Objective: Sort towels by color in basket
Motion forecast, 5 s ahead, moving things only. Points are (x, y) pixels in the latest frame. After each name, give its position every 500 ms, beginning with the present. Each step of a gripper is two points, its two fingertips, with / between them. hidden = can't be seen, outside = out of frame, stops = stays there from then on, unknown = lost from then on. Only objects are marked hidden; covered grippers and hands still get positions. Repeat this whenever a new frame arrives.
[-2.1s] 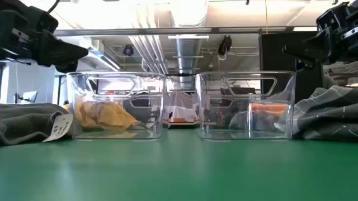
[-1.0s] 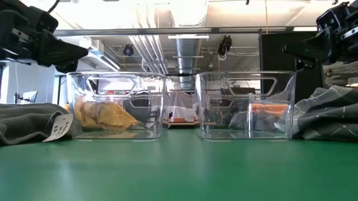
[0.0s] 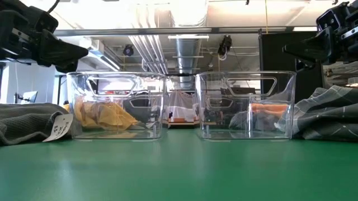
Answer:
dark gray waffle towel: (29, 123) (29, 123) (29, 123) (29, 123) (29, 123) (30, 125) (33, 121) (42, 87) (53, 62) (73, 69) (93, 75)
left gripper: (88, 51)/(87, 53) (88, 43)/(87, 46) (78, 0)/(76, 0) (70, 23)/(58, 22) (45, 71)/(25, 71) (37, 101)/(26, 103) (29, 122)/(21, 123) outside outside outside outside

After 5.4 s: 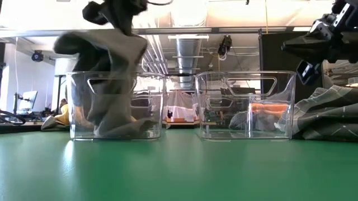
dark gray waffle towel: (109, 81) (144, 88) (141, 99) (129, 108) (128, 114) stops
gray checked towel: (329, 114) (329, 114) (329, 114) (329, 114) (329, 114) (329, 114) (328, 117) (322, 102) (279, 68) (182, 49) (143, 46)
left gripper: (129, 40)/(124, 41) (172, 54)/(168, 55) (161, 67)/(157, 68) (144, 80)/(134, 80) (141, 90)/(124, 88) (108, 86)/(98, 84) (90, 79)/(84, 76) (108, 45)/(104, 41) (125, 3)/(120, 0) (107, 3)/(102, 0) (96, 11)/(92, 5)
right gripper: (283, 44)/(281, 49) (283, 42)/(281, 48) (283, 44)/(281, 49) (282, 28)/(279, 39) (290, 14)/(283, 31) (326, 59)/(319, 64) (351, 101)/(343, 98) (343, 85)/(336, 83) (324, 31)/(319, 31) outside outside

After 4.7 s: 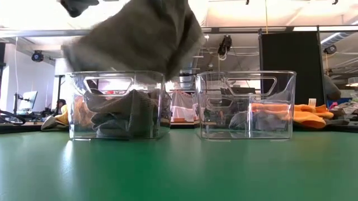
dark gray waffle towel: (128, 114) (128, 114) (128, 114) (128, 114) (128, 114) (128, 114) (128, 115) (129, 116) (122, 116) (119, 116) (115, 116)
gray checked towel: (143, 42) (144, 48) (145, 54) (147, 60) (96, 58) (112, 63) (111, 71) (128, 78) (114, 82) (111, 84) (108, 87)
clear plastic bin: (119, 106) (119, 106) (119, 106) (119, 106) (119, 106) (119, 106) (119, 105) (120, 105) (114, 104) (111, 104) (108, 104)
left gripper: (100, 3)/(95, 0) (93, 16)/(90, 9) (86, 29)/(85, 18) (79, 42)/(80, 27) (78, 47)/(78, 29) (84, 11)/(83, 0) (94, 22)/(91, 2) (97, 30)/(96, 11) (90, 28)/(89, 10) (106, 43)/(101, 32) (121, 57)/(112, 54)
right gripper: outside outside outside outside (70, 0)/(72, 0) (109, 0)/(111, 0) (134, 26)/(136, 29) (169, 52)/(172, 54) (147, 62)/(151, 61) (149, 41)/(154, 33) (151, 21)/(156, 6)

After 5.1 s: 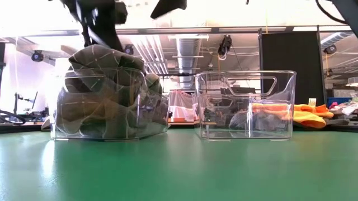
dark gray waffle towel: (115, 116) (123, 116) (131, 117) (134, 117) (143, 117) (139, 113) (132, 115) (130, 118) (140, 118) (150, 118) (146, 118)
gray checked towel: (107, 88) (117, 90) (126, 92) (130, 93) (139, 92) (134, 90) (126, 91) (124, 92) (135, 90) (145, 89) (142, 90)
clear plastic bin: (107, 104) (115, 104) (122, 105) (125, 105) (134, 105) (128, 101) (121, 102) (122, 104) (132, 104) (143, 103) (139, 103)
clear plastic bin: (245, 106) (245, 106) (245, 106) (245, 106) (245, 106) (245, 106) (245, 106) (245, 106) (250, 105) (255, 105) (255, 105)
left gripper: (124, 60)/(115, 59) (122, 61)/(115, 60) (120, 62)/(116, 62) (112, 96)/(107, 96) (130, 95)/(125, 95) (130, 98)/(126, 98) (131, 91)/(126, 91) (114, 92)/(109, 91) (119, 92)/(115, 92) (139, 92)/(134, 92) (138, 98)/(133, 98)
right gripper: (151, 17)/(157, 0) (168, 11)/(172, 0) (185, 6)/(188, 0) (189, 2)/(192, 0) (191, 3)/(194, 0) (192, 3)/(195, 0) (193, 4)/(196, 0) (196, 5)/(199, 0) stops

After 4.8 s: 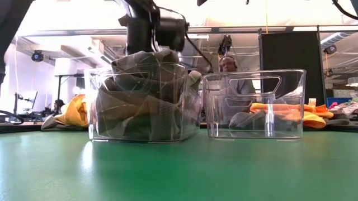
dark gray waffle towel: (150, 118) (140, 118) (130, 118) (125, 119) (124, 121) (123, 122) (119, 121) (116, 121) stops
gray checked towel: (145, 89) (136, 91) (127, 94) (121, 97) (117, 100) (113, 104) (109, 99) (107, 95) stops
clear plastic bin: (143, 103) (133, 104) (123, 104) (118, 104) (116, 104) (114, 104) (109, 103) (106, 102) stops
plain gray towel: (277, 120) (277, 120) (277, 120) (277, 120) (277, 120) (277, 120) (277, 120) (277, 120) (277, 121) (278, 121) (271, 115)
left gripper: (141, 98)/(136, 98) (134, 99)/(129, 99) (126, 100)/(122, 100) (121, 99)/(116, 99) (117, 97)/(112, 97) (114, 95)/(108, 95) (127, 64)/(118, 67) (138, 41)/(129, 43) (140, 41)/(136, 36) (142, 41)/(144, 30) (144, 40)/(147, 26)
right gripper: (197, 6)/(200, 0) (197, 6)/(200, 0) (197, 6)/(200, 0) (198, 7)/(201, 0) (200, 7)/(203, 0) (202, 8)/(205, 0) (213, 13)/(220, 11) (225, 32)/(234, 34) (233, 69)/(241, 70) (241, 105)/(247, 106) (241, 107)/(247, 108)

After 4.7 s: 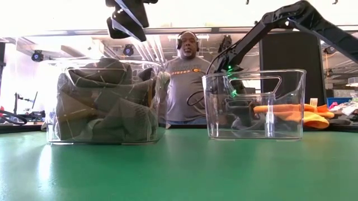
plain gray towel: (278, 121) (266, 110) (254, 100) (250, 91) (246, 81) (230, 64) (205, 54) (217, 44) (209, 38) (168, 39) (127, 40)
orange towel: (296, 115) (284, 110) (272, 105) (272, 111) (273, 119) (266, 120) (262, 122) stops
left gripper: (143, 41)/(147, 27) (144, 39)/(147, 26) (145, 37)/(147, 25) (148, 21)/(147, 13) (154, 5)/(150, 0) (173, 8)/(169, 0) (189, 4)/(187, 0) outside outside outside outside
right gripper: (244, 120)/(249, 121) (240, 98)/(245, 99) (236, 76)/(240, 77) (233, 61)/(237, 63) (231, 44)/(235, 47) (230, 18)/(234, 21) outside outside outside outside (228, 5)/(232, 0)

